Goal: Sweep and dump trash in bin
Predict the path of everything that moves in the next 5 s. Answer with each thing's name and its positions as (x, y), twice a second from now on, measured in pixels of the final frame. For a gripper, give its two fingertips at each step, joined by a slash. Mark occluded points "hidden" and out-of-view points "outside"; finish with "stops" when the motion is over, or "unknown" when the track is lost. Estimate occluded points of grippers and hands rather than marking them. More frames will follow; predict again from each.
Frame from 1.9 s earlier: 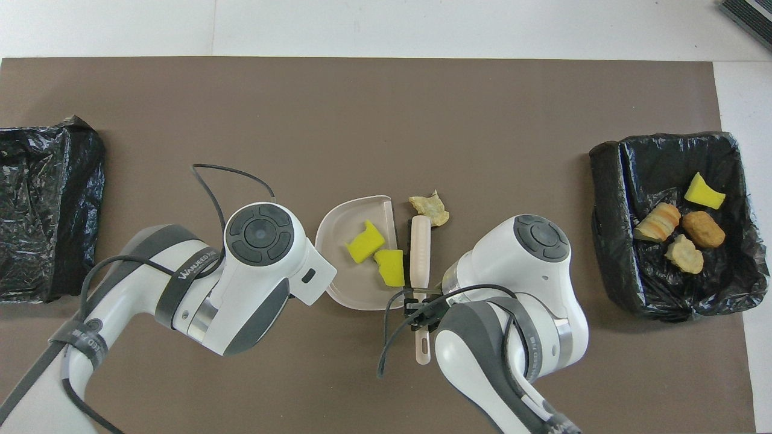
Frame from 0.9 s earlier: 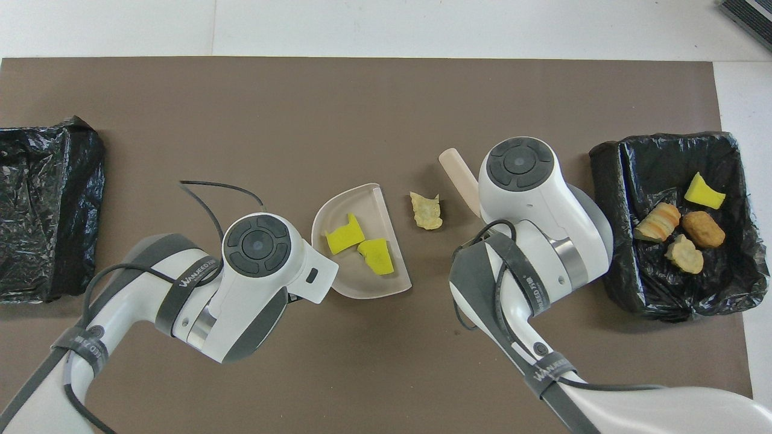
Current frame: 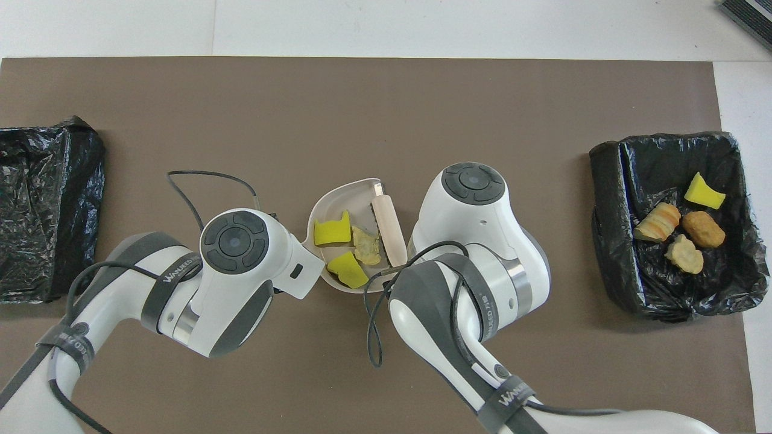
beige dustpan: (334, 239) (321, 222) (256, 186) (148, 178) (36, 209) (5, 222) (3, 203) (1, 193) hidden hidden (24, 186)
beige hand brush: (402, 265) (434, 272) (403, 319) (376, 335) (368, 336) (370, 328) stops
notched yellow sponge piece: (332, 229) (312, 215) (252, 180) (155, 169) (42, 200) hidden hidden hidden hidden hidden hidden
yellow sponge piece: (347, 269) (326, 256) (268, 224) (169, 218) (53, 252) (2, 276) hidden hidden hidden hidden hidden
bread scrap: (365, 244) (348, 232) (292, 196) (194, 187) (77, 221) (10, 236) (5, 229) (19, 223) (41, 221) stops
robot's left gripper: (284, 260)/(281, 245) (259, 245)/(256, 230) (190, 213)/(187, 196) (80, 200)/(78, 182) outside outside outside outside outside outside outside
robot's right gripper: (420, 301)/(407, 305) (447, 312)/(433, 312) (418, 359)/(404, 360) (386, 371)/(372, 371) (376, 372)/(362, 372) (383, 360)/(361, 360) (406, 315)/(359, 314) (467, 236)/(419, 233) (492, 208)/(443, 210) (549, 182)/(497, 184) (659, 187)/(596, 194)

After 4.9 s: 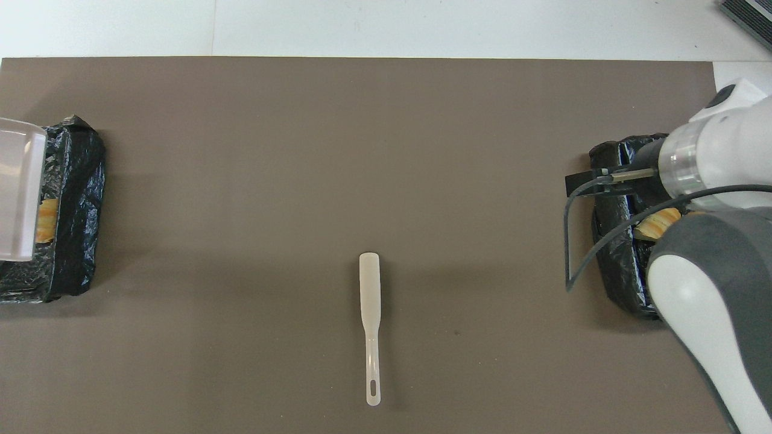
beige dustpan: (10, 189) (71, 176) (149, 165) (243, 163) (321, 170) (363, 171) (362, 159) stops
robot's left gripper: outside outside (75, 215)/(61, 204) (217, 207)/(201, 201) (325, 215)/(310, 213) (373, 207)/(359, 208) (361, 182)/(315, 187) (283, 154)/(233, 159) (176, 156)/(121, 150) (134, 178)/(77, 166) (122, 194)/(63, 177)
robot's right gripper: (630, 183)/(571, 188) (724, 201)/(652, 207) outside/(702, 215) (771, 223)/(698, 222) stops

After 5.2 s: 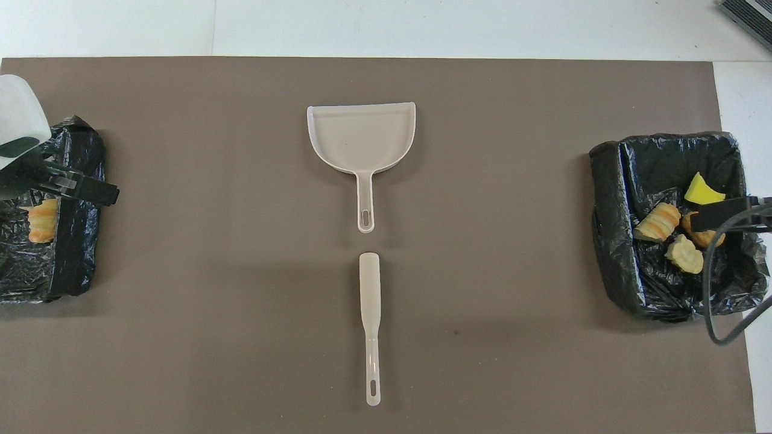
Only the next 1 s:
robot's left gripper: (108, 193)/(46, 175) (102, 190)/(37, 176) (93, 196)/(25, 182)

